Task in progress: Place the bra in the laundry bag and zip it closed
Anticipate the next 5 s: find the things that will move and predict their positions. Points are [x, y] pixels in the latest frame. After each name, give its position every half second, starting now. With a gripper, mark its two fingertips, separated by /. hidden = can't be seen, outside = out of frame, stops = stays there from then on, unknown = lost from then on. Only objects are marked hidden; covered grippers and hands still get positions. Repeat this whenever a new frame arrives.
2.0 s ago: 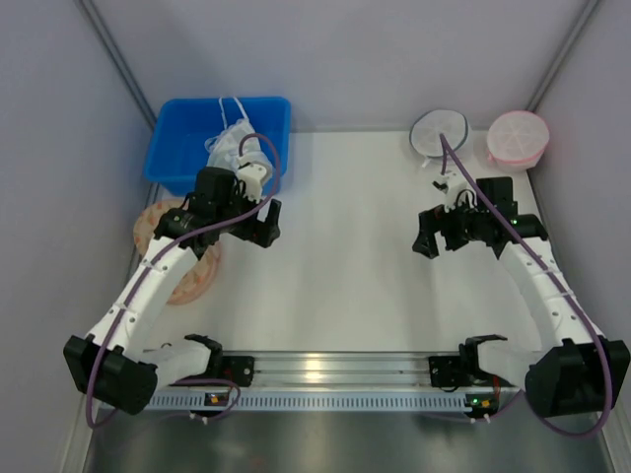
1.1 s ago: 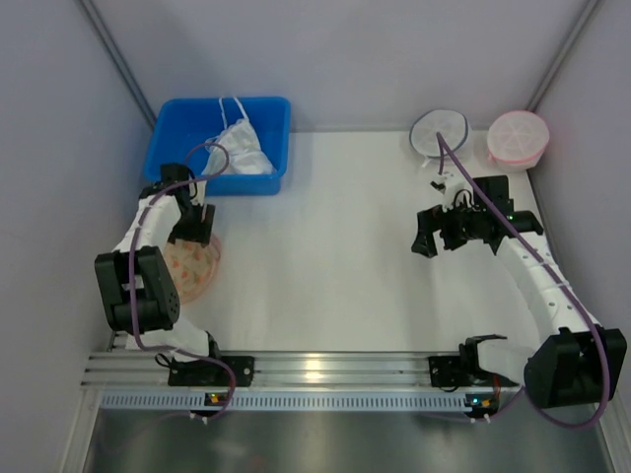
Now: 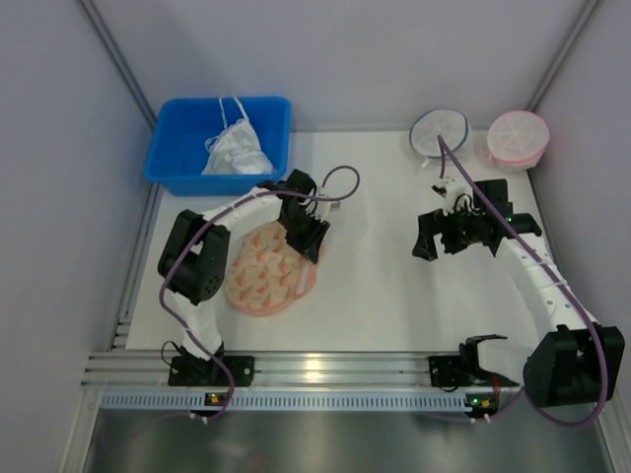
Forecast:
peach floral laundry bag: [275, 267] [275, 267] [275, 267] [284, 273] [367, 252] [359, 263] [346, 270] [348, 267] [353, 260] stops
robot's left gripper: [310, 259]/[317, 263] [306, 247]/[322, 256] [288, 264]/[299, 271] [304, 272]/[304, 272] [363, 236]/[363, 236] [314, 270]/[314, 270] [273, 255]/[298, 262] [287, 278]/[301, 282] [302, 250]/[317, 256] [277, 142]/[306, 152] [216, 153]/[241, 152]
robot's right gripper: [414, 251]/[441, 241] [417, 250]/[443, 242] [416, 250]/[442, 243] [416, 249]/[442, 242] [422, 247]/[448, 244] [422, 246]/[442, 245] [408, 246]/[425, 243] [391, 242]/[405, 237] [390, 255]/[399, 252] [385, 231]/[404, 225] [404, 196]/[432, 180]

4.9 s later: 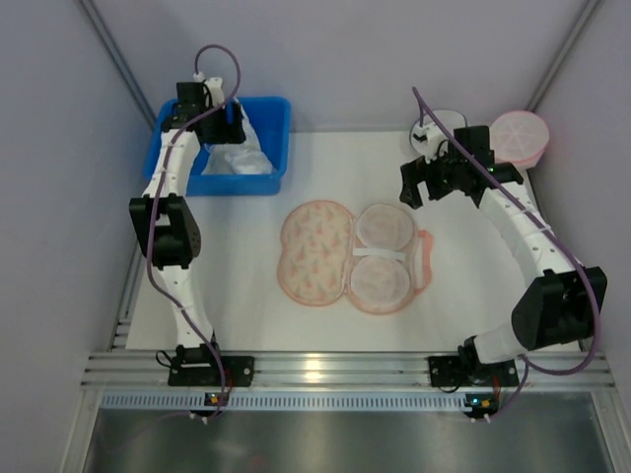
pale green bra: [231, 158] [231, 158] [227, 152] [221, 152] [227, 162] [225, 162] [225, 163] [225, 162] [212, 131] [243, 122] [335, 197]
white bra: [239, 148] [240, 148] [244, 144] [240, 129] [253, 138] [253, 144] stops
robot's left gripper: [218, 137]/[244, 137] [227, 168]/[239, 167] [236, 142]/[236, 142] [223, 105]/[223, 105] [245, 135]/[247, 135] [212, 135]/[236, 136] [190, 162]/[213, 160] [209, 171]/[209, 171] [193, 107]/[193, 107] [236, 94]/[236, 94] [336, 166]/[336, 166]
robot's right gripper: [401, 198]/[428, 183] [408, 196]/[437, 180] [409, 197]/[438, 181] [417, 198]/[447, 182] [416, 204]/[445, 188] [414, 209]/[442, 195] [414, 210]/[443, 196] [415, 211]/[444, 197] [420, 207]/[449, 191] [412, 182]/[439, 161] [413, 171]/[439, 133]

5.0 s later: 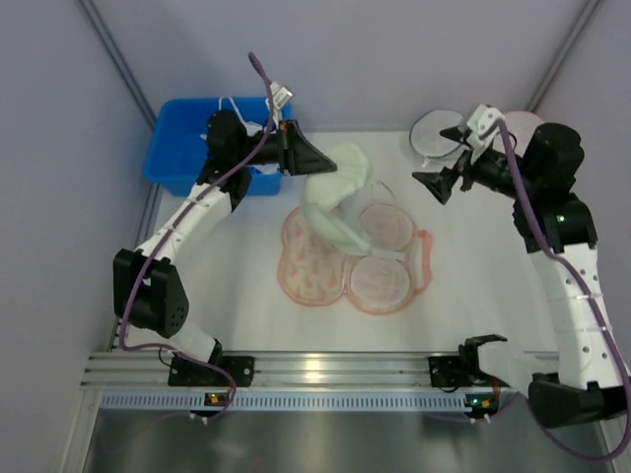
pale green bra: [336, 198] [372, 226] [382, 229] [394, 233] [397, 237] [384, 249] [370, 252] [365, 251] [368, 251] [371, 249] [394, 241]
robot's left gripper: [336, 166]/[336, 166] [374, 192]/[374, 192] [389, 212]/[389, 212] [375, 193]/[366, 192] [310, 131]/[328, 143] [320, 249]/[326, 284] [349, 283]/[334, 303] [334, 282]/[321, 296] [340, 275]/[330, 290] [339, 270]/[336, 276] [370, 253]/[370, 253]
robot's right gripper: [413, 171]/[439, 133] [420, 196]/[440, 149] [397, 219]/[397, 195] [403, 198]/[403, 198] [412, 191]/[412, 191] [406, 200]/[406, 200] [397, 223]/[397, 223] [396, 226]/[396, 226] [396, 226]/[396, 226] [397, 226]/[397, 226] [411, 215]/[411, 215]

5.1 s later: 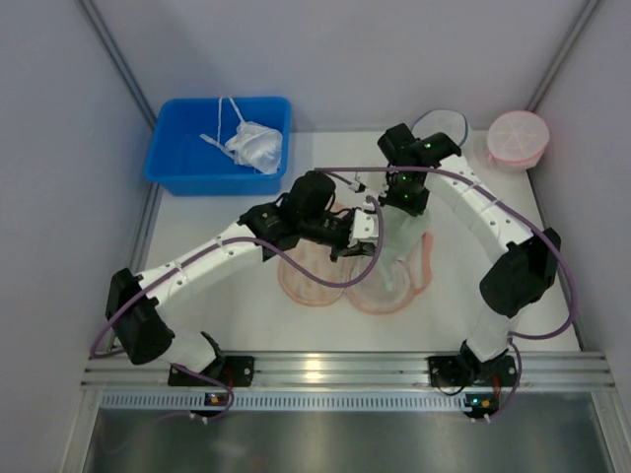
peach floral laundry bag: [353, 257] [353, 257] [353, 257] [353, 257] [353, 257] [353, 257] [353, 257] [353, 257] [343, 267] stops
pale green bra: [399, 239] [401, 255] [387, 261] [387, 256] [387, 253] [385, 253] [385, 256] [382, 257] [371, 265] stops
robot's left gripper: [378, 254]/[378, 254] [388, 289]/[388, 289] [377, 305]/[377, 305] [367, 290]/[367, 290] [360, 291]/[365, 296] [355, 266]/[364, 273] [332, 227]/[348, 240] [324, 219]/[341, 232] [321, 221]/[337, 233] [347, 260]/[349, 285] [361, 292]/[361, 294]
robot's right gripper: [414, 213]/[414, 213] [411, 218]/[411, 218] [387, 223]/[387, 209] [385, 206]/[393, 175] [402, 221]/[406, 217] [377, 238]/[379, 237] [382, 229]/[395, 218] [387, 240]/[387, 240] [371, 245]/[371, 245] [364, 254]/[367, 252] [365, 254]/[365, 254]

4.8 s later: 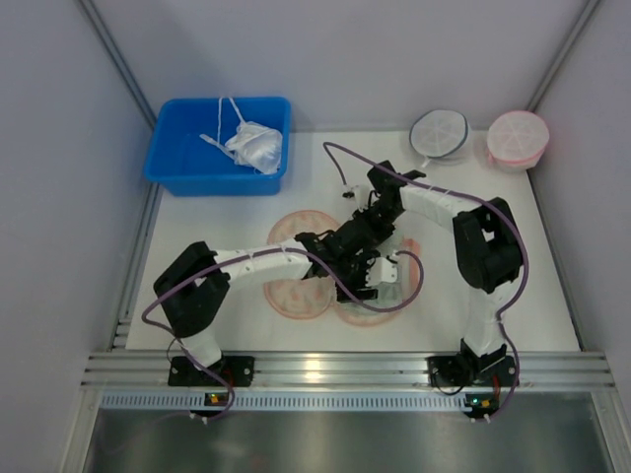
robot's left gripper: [363, 279]/[362, 301] [366, 276]/[366, 276] [361, 277]/[361, 288] [344, 240]/[353, 261] [260, 234]/[278, 238] [265, 251]/[281, 253] [266, 251]/[283, 253] [266, 250]/[283, 252] [267, 251]/[283, 252] [266, 251]/[280, 252] [273, 250]/[273, 250]
robot's right gripper: [365, 253]/[366, 252] [365, 258]/[365, 258] [364, 260]/[368, 256] [370, 220]/[378, 215] [380, 222]/[387, 218] [377, 225]/[385, 220] [363, 250]/[368, 245] [367, 254]/[367, 254] [359, 257]/[359, 257] [362, 272]/[362, 272] [353, 261]/[363, 250]

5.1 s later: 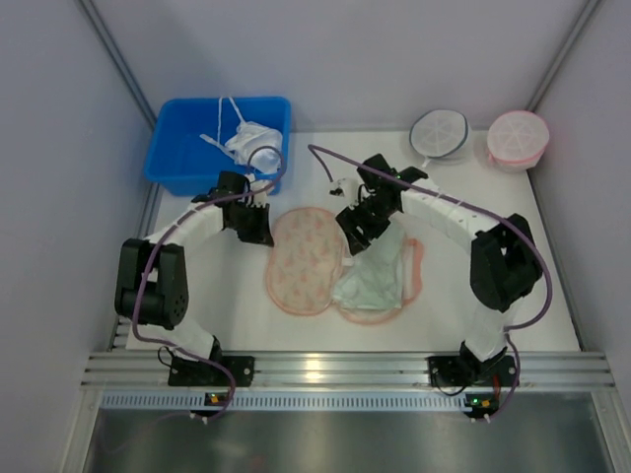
peach floral laundry bag: [343, 265] [345, 257] [363, 261] [367, 267] [355, 272] [351, 280] [355, 276] [357, 270] [361, 255] [364, 250] [366, 247]
robot's left gripper: [273, 244]/[273, 244] [292, 215]/[292, 215] [376, 239]/[376, 239] [393, 277]/[393, 277] [376, 285]/[376, 285] [350, 305]/[350, 305] [334, 302]/[334, 302] [336, 294]/[331, 297] [328, 236]/[320, 256] [312, 234]/[326, 243] [335, 259]/[339, 259]
robot's right gripper: [353, 252]/[365, 240] [407, 231]/[420, 226] [431, 269]/[437, 268] [441, 270]/[447, 270] [442, 235]/[452, 233] [425, 216]/[436, 215] [360, 243]/[367, 237] [363, 261]/[363, 261] [381, 240]/[381, 240] [389, 242]/[389, 242] [391, 242]/[391, 242]

